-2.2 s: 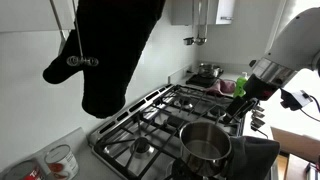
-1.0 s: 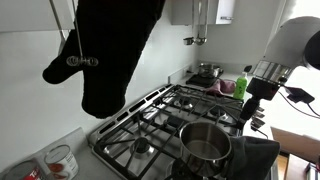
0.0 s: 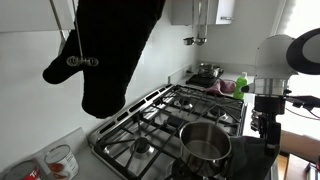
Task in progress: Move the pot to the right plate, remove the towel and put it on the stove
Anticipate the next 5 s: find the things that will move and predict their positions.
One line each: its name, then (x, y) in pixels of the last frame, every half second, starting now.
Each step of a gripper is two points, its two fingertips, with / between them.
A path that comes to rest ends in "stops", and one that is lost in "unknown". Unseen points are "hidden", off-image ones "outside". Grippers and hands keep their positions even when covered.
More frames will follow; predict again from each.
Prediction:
steel pot: (205, 148) (202, 147) (200, 146) (199, 146) (198, 146) (198, 146) (198, 145) (195, 140) (197, 130) (201, 119) (207, 113)
dark gray towel: (250, 158) (246, 156) (242, 154) (240, 155) (240, 156) (239, 155) (238, 153) (235, 153) (233, 146) (231, 138) (230, 133)
gripper: (263, 147)/(269, 155) (259, 148)/(262, 151) (254, 148)/(254, 148) (251, 149)/(251, 151) (248, 137)/(250, 148) (240, 126)/(243, 142) (235, 133)/(238, 143) (233, 136)/(235, 143) (234, 132)/(234, 138) (235, 125)/(232, 130) (237, 123)/(232, 126)

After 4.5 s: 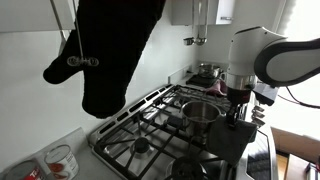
steel pot: (201, 118) (207, 112) (212, 108) (218, 105) (220, 102) (221, 102) (221, 102) (222, 101) (223, 100) stops
dark gray towel: (230, 138) (230, 133) (231, 129) (234, 123) (234, 117) (235, 115) (237, 116) (238, 117) (240, 115) (240, 113) (238, 111)
gripper: (235, 125)/(232, 129) (237, 123)/(232, 126) (239, 120)/(234, 122) (244, 115)/(238, 117) (242, 110)/(236, 111) (242, 108)/(236, 109) (244, 114)/(238, 115) (247, 112)/(241, 114) (249, 111)/(243, 112) (247, 108)/(240, 109) (245, 107)/(239, 108)

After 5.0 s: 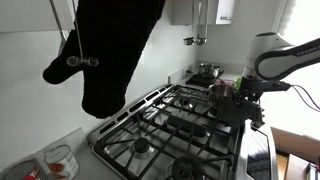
dark gray towel: (238, 111) (239, 111) (239, 111) (239, 111) (239, 111) (239, 111) (239, 111) (239, 111) (241, 109) (240, 100) (228, 89)
gripper: (245, 107)/(239, 108) (252, 103)/(237, 105) (259, 102)/(245, 103) (254, 101)/(251, 101) (255, 100)/(250, 101) (259, 99)/(244, 101) (254, 102)/(245, 103) (249, 103)/(248, 103) (249, 100)/(248, 100) (247, 85)/(247, 85) (236, 73)/(235, 73)

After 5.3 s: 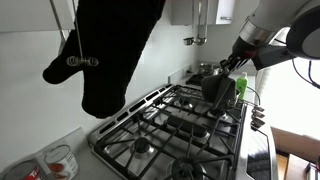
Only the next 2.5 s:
dark gray towel: (218, 91) (202, 107) (190, 120) (192, 125) (194, 129) (192, 133)
gripper: (225, 76)/(224, 76) (207, 91)/(207, 91) (195, 105)/(195, 105) (199, 112)/(198, 112) (213, 106)/(206, 108) (244, 83)/(227, 86)

